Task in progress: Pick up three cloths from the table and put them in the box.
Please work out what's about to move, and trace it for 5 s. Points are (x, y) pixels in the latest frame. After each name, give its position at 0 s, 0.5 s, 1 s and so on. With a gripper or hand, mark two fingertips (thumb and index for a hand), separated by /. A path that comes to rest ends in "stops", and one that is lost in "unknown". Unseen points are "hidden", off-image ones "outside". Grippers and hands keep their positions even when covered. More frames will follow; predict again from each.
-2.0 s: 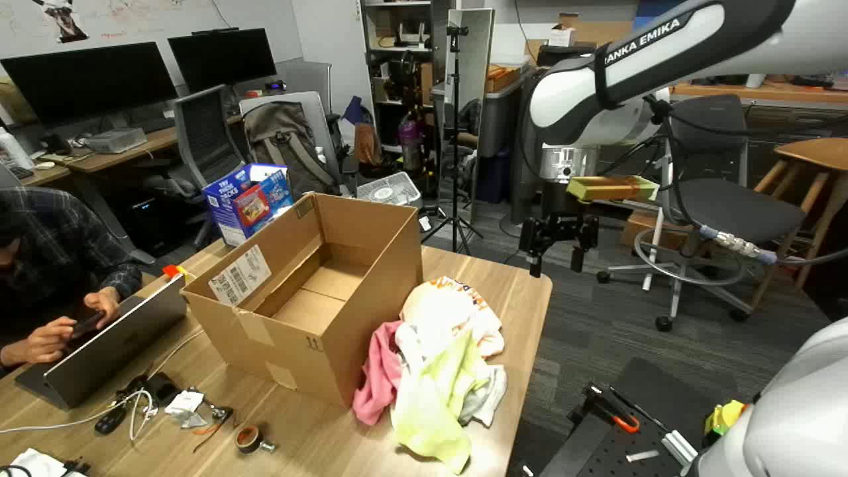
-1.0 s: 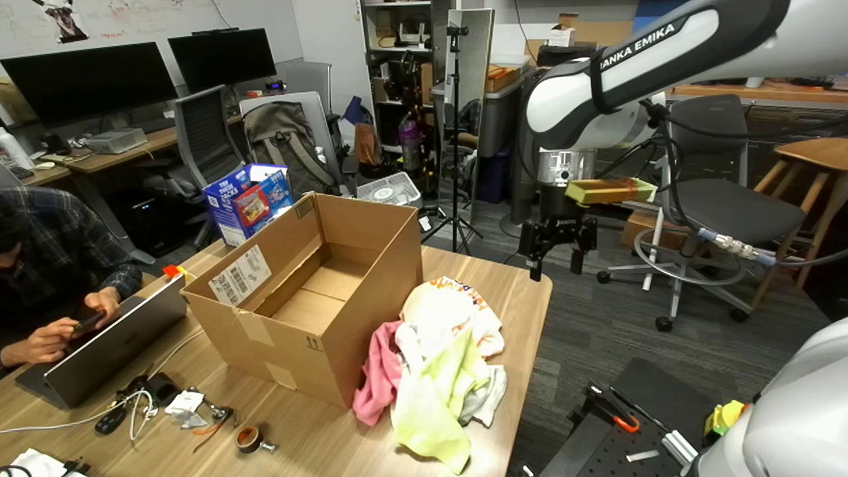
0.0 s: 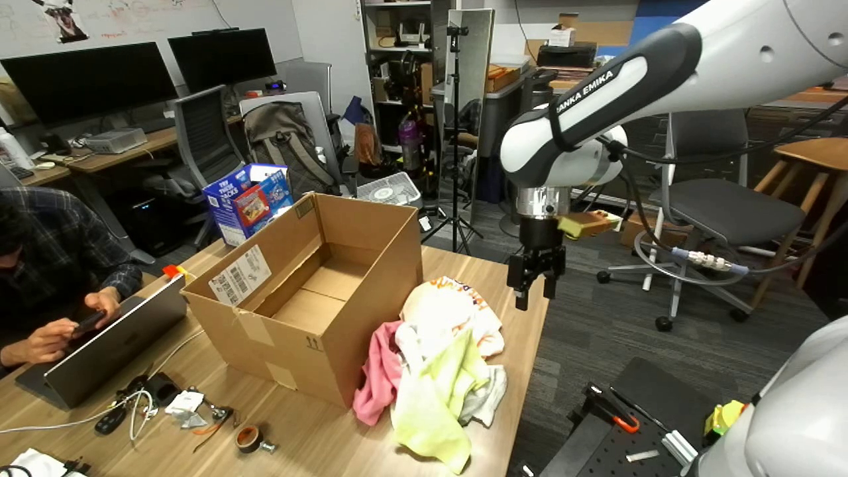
human hand on the left: (77, 323)/(72, 331) (71, 320)/(72, 330) (66, 317)/(73, 329) (65, 316)/(75, 328) (66, 316)/(77, 326) (64, 314)/(75, 321) (48, 303)/(53, 300) (31, 291)/(32, 280) (33, 289)/(30, 279) (82, 312)/(78, 326) (80, 315)/(76, 328)
gripper: (550, 297)/(525, 308) (517, 309)/(499, 319) (503, 321)/(493, 334) (500, 337)/(492, 350) (454, 328)/(447, 339) (444, 299)/(438, 319) (450, 292)/(448, 319) (460, 298)/(459, 327) (472, 310)/(469, 339) (474, 335)/(470, 365) (473, 349)/(470, 378)

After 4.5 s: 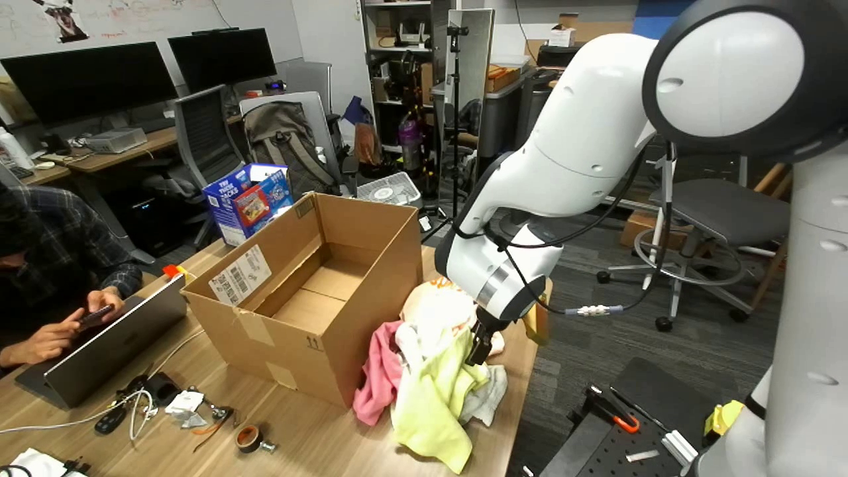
gripper: (474, 334)/(469, 363) (473, 348)/(470, 378) (466, 353)/(464, 381) (461, 343)/(456, 368) (470, 341)/(463, 364) (474, 349)/(466, 370) (467, 350)/(457, 369) (463, 345)/(455, 364) (469, 341)/(461, 360) (468, 344)/(461, 356) (449, 336)/(448, 337)

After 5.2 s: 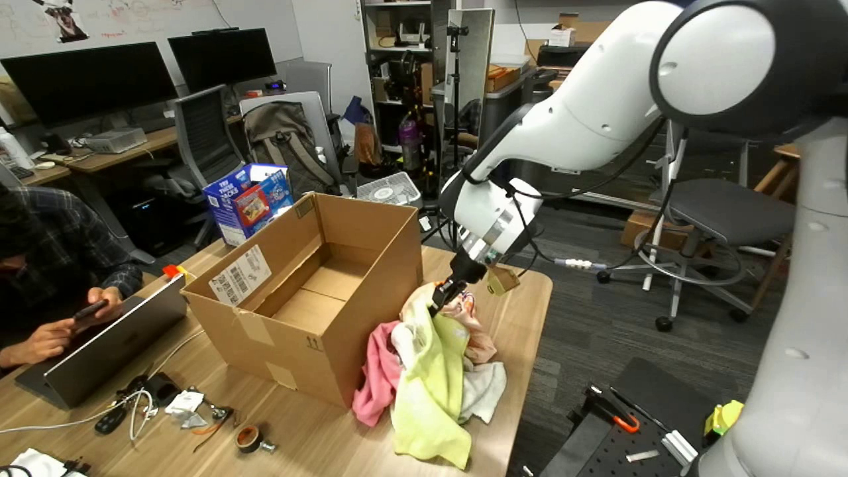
yellow cloth: (431, 380) (408, 329) (385, 282) (351, 245) (303, 216) (280, 200) (252, 162) (221, 123) (228, 113) (242, 115) (254, 122)
peach printed shirt: (448, 326) (433, 300) (416, 274) (393, 263) (364, 270) (338, 252) (304, 213) (279, 168) (280, 156) (294, 158) (302, 167)
gripper: (433, 316)/(432, 316) (406, 249)/(405, 249) (385, 207)/(384, 206) (350, 161)/(349, 160) (309, 129)/(308, 127) (285, 119)/(283, 117) (252, 63)/(249, 60) outside outside outside (247, 29)/(244, 27)

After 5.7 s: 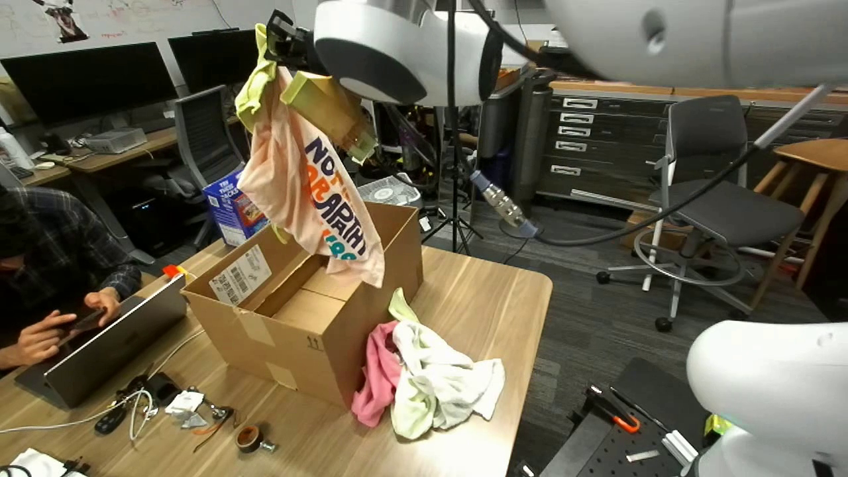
yellow cloth: (270, 133) (278, 229) (285, 313) stops
peach printed shirt: (309, 186) (317, 254) (325, 314) stops
black smartphone: (85, 321) (84, 321) (83, 321) (83, 321) (84, 321) (89, 315) (94, 296) (121, 268) (174, 249) (205, 256) hidden
red and yellow toy: (175, 273) (175, 273) (175, 273) (175, 273) (175, 273) (175, 273) (175, 273) (175, 273) (175, 273) (173, 273) (148, 281)
human hand on the left: (58, 313)/(76, 317) (58, 311)/(78, 317) (57, 310)/(79, 317) (55, 311)/(75, 316) (55, 312)/(69, 316) (54, 314)/(63, 324) (46, 320)/(58, 334) (40, 323)/(54, 331) outside (5, 345)/(12, 350) (45, 337)/(57, 341)
human hand on the right: (89, 302)/(101, 323) (88, 302)/(100, 323) (87, 302)/(99, 323) (87, 302)/(99, 323) (89, 302)/(100, 324) (96, 298)/(94, 322) (100, 285)/(78, 308) (114, 261)/(116, 275) (158, 248)/(187, 249) (195, 263)/(220, 252) (154, 272)/(176, 273)
gripper: (272, 53)/(269, 51) (264, 124)/(235, 107) (311, 168)/(263, 149) (386, 199)/(344, 189) (446, 214)/(405, 213) (488, 234)/(450, 242) (505, 252)/(470, 265) (507, 276)/(474, 293) (505, 298)/(473, 316) (501, 315)/(472, 335) (491, 324)/(467, 345)

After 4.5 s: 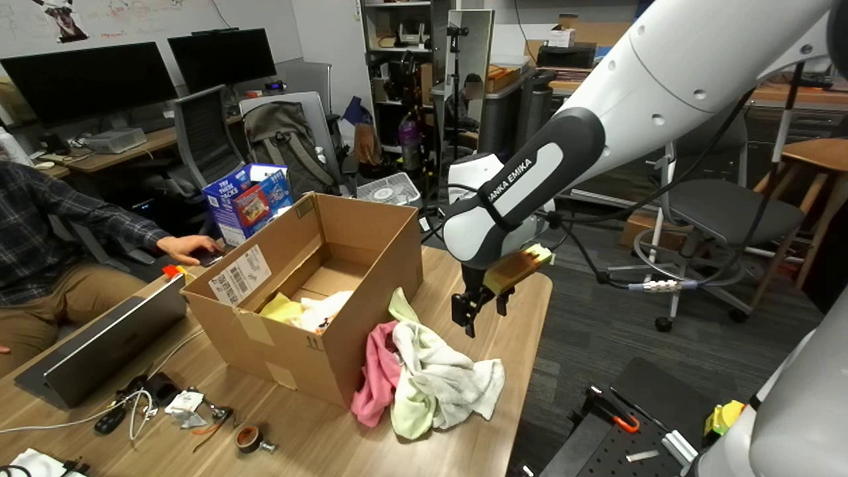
red and yellow toy: (175, 273) (150, 280) (125, 288) (69, 306) (83, 304) (92, 298) (90, 300) (89, 299) (91, 295) (86, 294) (68, 306)
human hand on the left: (3, 346)/(9, 351) (42, 337)/(54, 341) (82, 329)/(99, 331) (66, 312)/(82, 323) (78, 316)/(91, 323) (89, 322)/(103, 328) (90, 322)/(107, 325) (90, 322)/(110, 323) (90, 322)/(110, 323) (93, 317)/(100, 327) (78, 317)/(93, 322)
human hand on the right: (197, 262)/(223, 250) (157, 272)/(179, 272) (117, 281)/(135, 293) (70, 301)/(76, 314) (90, 298)/(87, 313) (98, 291)/(95, 311) (99, 290)/(94, 310) (100, 288)/(93, 308) (103, 285)/(94, 306) (98, 285)/(90, 305) (80, 297)/(78, 310)
gripper: (501, 314)/(473, 334) (492, 323)/(468, 345) (480, 333)/(458, 352) (471, 344)/(451, 360) (462, 345)/(448, 361) (458, 341)/(449, 359) (456, 337)/(450, 357) (463, 338)/(460, 360) (472, 347)/(470, 369) (481, 356)/(480, 379) (472, 366)/(472, 390)

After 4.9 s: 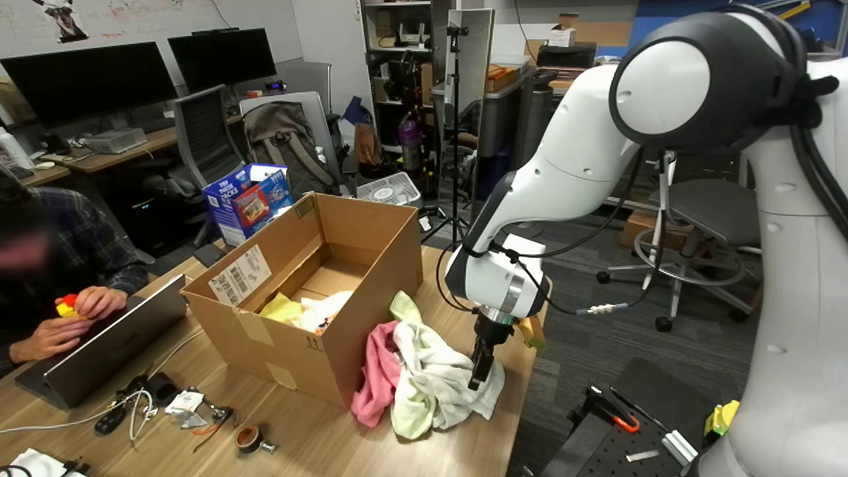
white towel: (449, 378) (449, 379) (447, 381) (445, 384) (437, 384) (421, 380) (403, 378) (380, 349) (344, 324) (311, 289) (304, 252)
pale green cloth: (412, 376) (412, 376) (412, 378) (409, 383) (405, 387) (404, 390) (413, 394) (409, 395) (409, 402) stops
red and yellow toy: (68, 306) (70, 303) (70, 305) (80, 300) (97, 293) (110, 291) (101, 293) (96, 287) stops
human hand on the right: (80, 297)/(78, 310) (81, 296)/(76, 309) (83, 297)/(78, 312) (93, 292)/(84, 308) (98, 289)/(89, 305) (92, 292)/(90, 305) (89, 289)/(91, 307) (90, 278)/(88, 303) (80, 281)/(86, 307) (73, 286)/(84, 309) (76, 295)/(86, 309)
gripper: (474, 365)/(473, 388) (466, 373)/(466, 397) (460, 377)/(460, 401) (458, 384)/(457, 400) (449, 386)/(449, 389) (425, 366)/(424, 369) (402, 345)/(401, 347) (382, 316)/(381, 318) (353, 288)/(351, 289) (314, 242)/(311, 242) (301, 202)/(296, 201)

